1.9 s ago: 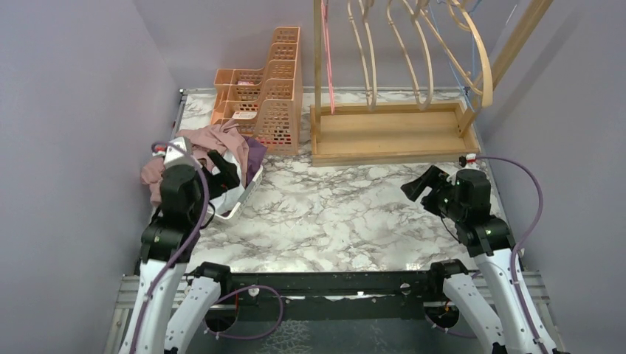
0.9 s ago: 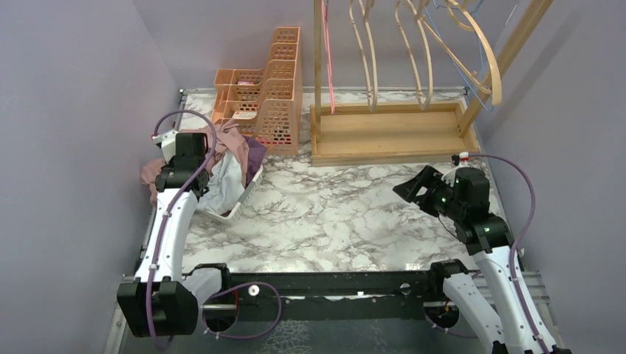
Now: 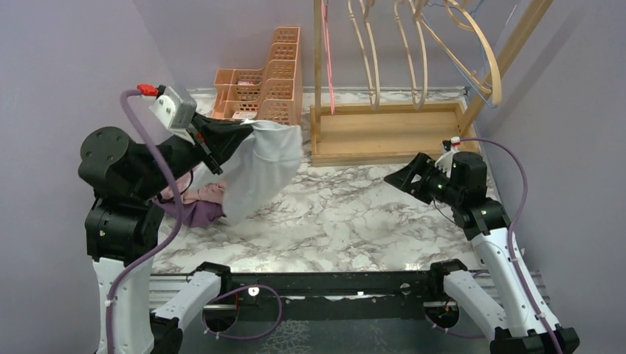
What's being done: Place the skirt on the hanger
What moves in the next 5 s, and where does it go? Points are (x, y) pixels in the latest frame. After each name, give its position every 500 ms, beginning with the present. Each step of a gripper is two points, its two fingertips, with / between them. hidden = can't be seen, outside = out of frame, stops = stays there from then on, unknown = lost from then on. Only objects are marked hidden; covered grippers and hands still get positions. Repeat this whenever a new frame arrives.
white skirt: (256, 167) (329, 232) (308, 232) (308, 231) (308, 231) (326, 221) (337, 215) (337, 215) (337, 216) (342, 221) (342, 221)
purple garment: (204, 197) (213, 185) stops
robot's left gripper: (252, 123)/(252, 123) (285, 172)/(285, 172) (269, 193)/(269, 193) (266, 193)/(266, 193) (264, 191)/(264, 191) (252, 171)/(268, 168) (266, 209)/(282, 206) (272, 227)/(285, 223) (277, 228)/(277, 228) (258, 231)/(272, 225) (283, 219)/(293, 216)
robot's right gripper: (387, 177)/(402, 186) (381, 184)/(397, 192) (361, 222)/(379, 230) (343, 209)/(360, 213) (342, 202)/(342, 202) (384, 196)/(385, 197) (379, 199)/(401, 208) (375, 240)/(395, 247) (387, 247)/(387, 248) (389, 240)/(408, 247) (371, 222)/(388, 228)

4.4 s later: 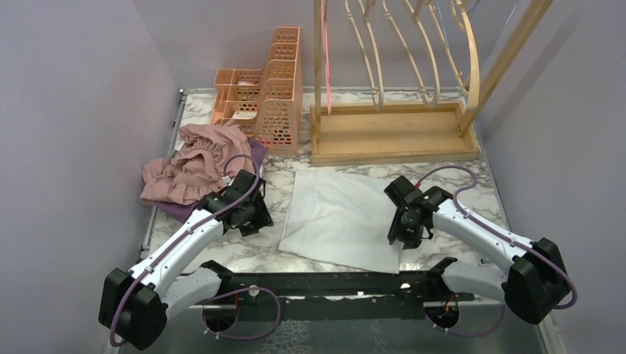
robot's left gripper: (260, 230)/(272, 224) (280, 217)/(293, 213) (289, 220)/(295, 218) (286, 213)/(286, 213) (276, 212)/(287, 210) (284, 240)/(292, 238) (282, 244)/(282, 244) (269, 237)/(277, 235) (267, 161)/(289, 157) (298, 82)/(325, 82) (326, 62)/(340, 62)
robot's right gripper: (392, 242)/(404, 247) (374, 224)/(393, 229) (372, 232)/(386, 236) (375, 232)/(386, 235) (373, 227)/(388, 231) (373, 254)/(388, 257) (377, 253)/(391, 258) (377, 239)/(392, 245) (373, 201)/(388, 201) (382, 193)/(398, 196) (384, 195)/(400, 200)

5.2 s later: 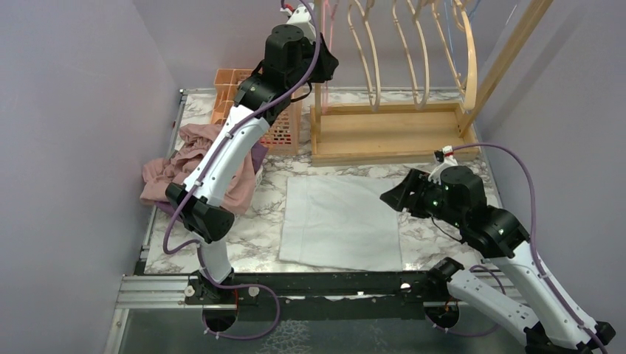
pink wire hanger: (328, 49) (323, 51) (304, 115) (303, 158) (306, 169) (307, 179) (309, 189) (310, 195) (301, 200) (274, 202) (264, 208)
robot's left gripper: (333, 60)/(336, 60) (331, 46)/(331, 46) (303, 129)/(303, 129) (299, 177)/(299, 177) (304, 179)/(304, 179) (300, 185)/(304, 185) (295, 170)/(306, 167) (292, 163)/(298, 162) (293, 169)/(293, 169) (264, 172)/(265, 171) (254, 178)/(255, 178)
robot's right gripper: (382, 195)/(399, 199) (379, 192)/(396, 196) (365, 189)/(383, 189) (341, 189)/(352, 197) (309, 181)/(315, 192) (307, 181)/(307, 181) (312, 191)/(312, 192) (316, 200)/(317, 200) (312, 200)/(320, 207) (313, 203)/(323, 207) (297, 209)/(308, 211)

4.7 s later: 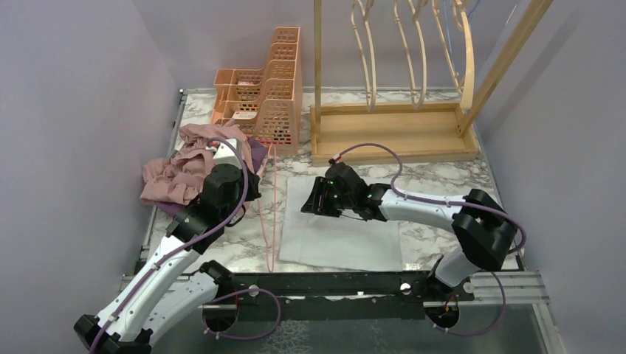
white skirt: (340, 223) (340, 223) (340, 223) (338, 222) (347, 225) (342, 224) (337, 224) (334, 224) (333, 225) stops
pink wire hanger: (266, 204) (261, 212) (255, 221) (252, 224) (264, 224) (276, 223) (282, 221) (284, 220) stops
robot's left gripper: (256, 176)/(257, 176) (252, 183)/(252, 183) (243, 190)/(243, 190) (238, 190)/(238, 190) (251, 194)/(251, 194) (270, 195)/(271, 195) (274, 196)/(274, 196) (273, 192)/(274, 192) stops
robot's right gripper: (303, 209)/(315, 211) (288, 212)/(299, 211) (281, 217)/(298, 213) (294, 212)/(296, 212) (306, 218)/(307, 218) (292, 211)/(292, 211) (292, 201)/(292, 201) (283, 204)/(283, 205) (284, 207)/(284, 207) (281, 206)/(282, 207) (284, 204)/(299, 217)

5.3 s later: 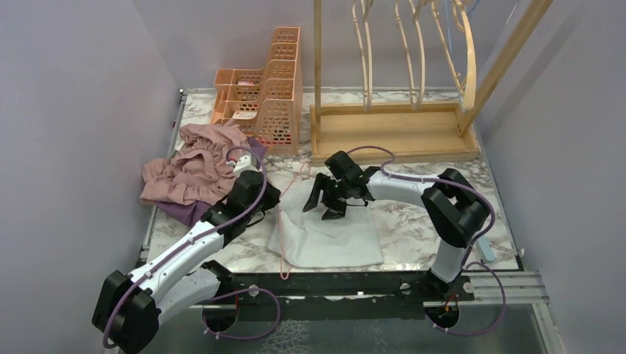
white skirt: (328, 226) (332, 233) (333, 235) (334, 236) (333, 235) (326, 230) (306, 217) (321, 221) (326, 230) (326, 231) (330, 236)
pink wire hanger: (290, 218) (309, 225) (326, 223) (326, 223) (322, 221) (317, 209) (305, 199) (322, 196) (332, 204) (340, 207) (346, 208)
robot's left gripper: (279, 192)/(279, 192) (298, 202)/(299, 202) (314, 201)/(315, 201) (312, 201)/(313, 201) (310, 200)/(310, 200) (310, 179)/(311, 179) (308, 171)/(308, 172) (330, 178)/(331, 178) (339, 192)/(339, 192) (325, 172)/(337, 206) (303, 200)/(310, 227)
robot's right gripper: (305, 210)/(322, 218) (333, 211)/(349, 219) (341, 217)/(356, 225) (348, 206)/(363, 214) (350, 211)/(366, 218) (346, 204)/(361, 207) (347, 208)/(355, 194) (342, 192)/(346, 167) (341, 197)/(340, 187) (355, 204)/(355, 203) (365, 205)/(365, 204)

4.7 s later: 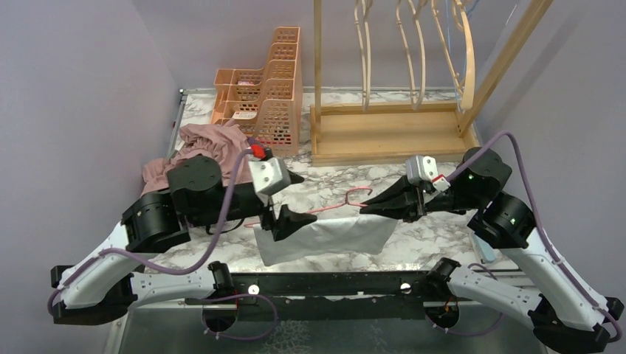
white skirt: (326, 238) (333, 235) (331, 241) (334, 243) (331, 247) (297, 193) (314, 167) (326, 135) (327, 104) (329, 86) (334, 80)
pink wire hanger: (342, 210) (349, 206) (348, 210) (349, 213) (346, 203) (305, 165) (311, 127) (331, 78) (338, 46) (334, 43) (333, 49)
robot's left gripper: (306, 183)/(317, 218) (309, 213)/(313, 226) (301, 206)/(308, 225) (299, 215)/(303, 231) (306, 227)/(306, 227) (276, 189)/(277, 189) (294, 156)/(294, 156) (318, 97)/(318, 97) (328, 58)/(328, 58) (323, 60)/(333, 60) (265, 77)/(303, 84)
robot's right gripper: (360, 207)/(360, 207) (367, 206)/(367, 205) (367, 208)/(367, 208) (366, 212)/(366, 211) (365, 210)/(364, 208) (367, 186)/(376, 155) (367, 166)/(382, 142) (361, 179)/(373, 162) (360, 190)/(370, 176) (360, 189)/(372, 176) (348, 183)/(362, 176)

